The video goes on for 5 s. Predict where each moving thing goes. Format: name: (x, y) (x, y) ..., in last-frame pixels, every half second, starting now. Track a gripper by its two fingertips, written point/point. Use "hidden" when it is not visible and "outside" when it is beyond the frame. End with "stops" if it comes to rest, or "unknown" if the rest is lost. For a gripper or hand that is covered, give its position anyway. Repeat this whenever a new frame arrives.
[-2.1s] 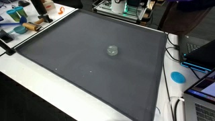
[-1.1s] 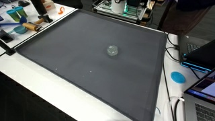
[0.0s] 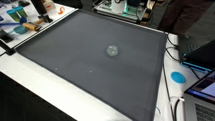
thin wooden stick: hidden hidden hidden hidden (120, 1) (123, 12) (126, 19) (127, 25) (127, 35) (125, 44) (122, 49)
gripper: outside outside outside outside outside (123, 3)/(126, 4) (128, 15)/(131, 16) (129, 17)/(132, 18) (130, 29)/(133, 30) (127, 40)/(130, 41) (125, 46)/(127, 47)

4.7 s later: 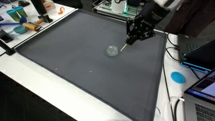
thin wooden stick: (124, 47) (121, 50) (119, 52) (117, 53) (115, 55) (111, 53) (111, 52) (110, 53) (111, 52) (112, 49) (112, 46)
gripper: (127, 42)/(129, 43) (124, 47)/(126, 48) (122, 48)/(124, 49) (119, 49)/(121, 50) (115, 50)/(117, 50) (109, 47)/(112, 48) (110, 47)/(112, 47) (107, 48)/(110, 48) (107, 47)/(109, 47) (108, 45)/(110, 45) (108, 41)/(110, 40)

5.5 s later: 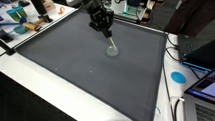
thin wooden stick: (113, 42) (114, 41) (115, 39) (116, 37) (115, 36) (114, 34) (114, 32) (114, 29) (115, 28) (115, 33) (115, 40)
gripper: (109, 38)/(111, 37) (110, 35)/(112, 35) (112, 34)/(114, 33) (113, 33)/(115, 32) (112, 31)/(115, 30) (111, 29)/(114, 29) (112, 26)/(114, 26) (113, 23)/(115, 23) (114, 21)/(116, 22) (114, 27)/(116, 28) (113, 36)/(116, 36)

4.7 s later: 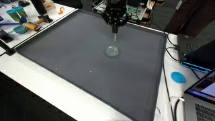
thin wooden stick: (115, 37) (115, 42) (114, 45) (113, 46) (113, 47) (113, 47) (112, 46) (112, 41) (111, 35) (111, 32) (111, 30)
gripper: (114, 32)/(116, 32) (113, 38)/(115, 38) (113, 41)/(115, 42) (112, 43)/(114, 43) (112, 44)/(114, 45) (112, 44)/(114, 45) (111, 44)/(114, 44) (110, 39)/(113, 39) (109, 30)/(112, 30) (110, 24)/(112, 25) (110, 23)/(112, 23)

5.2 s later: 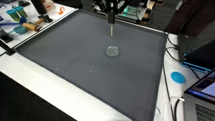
thin wooden stick: (112, 29) (114, 29) (120, 33) (122, 39) (122, 43) (122, 46) (120, 49) (118, 50) (116, 51) (115, 51) (114, 51)
gripper: (110, 23)/(112, 23) (113, 23)/(116, 23) (122, 26)/(125, 27) (124, 34)/(127, 35) (125, 39)/(127, 40) (125, 43)/(127, 44) (124, 46)/(126, 47) (122, 48)/(124, 49) (119, 48)/(122, 49) (117, 47)/(120, 48) (114, 47)/(116, 48)

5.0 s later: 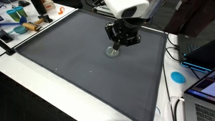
thin wooden stick: (114, 51) (110, 49) (107, 46) (105, 42) (104, 38) (105, 35) (106, 32) (107, 30) (109, 29) (110, 27) (112, 25)
gripper: (114, 47)/(116, 48) (107, 44)/(110, 45) (103, 40)/(106, 41) (100, 36)/(103, 37) (100, 33)/(102, 33) (101, 30)/(103, 29) (103, 27)/(105, 27) (104, 25)/(106, 25) (105, 24)/(107, 23) (107, 22)/(109, 21) (109, 20)/(111, 20)

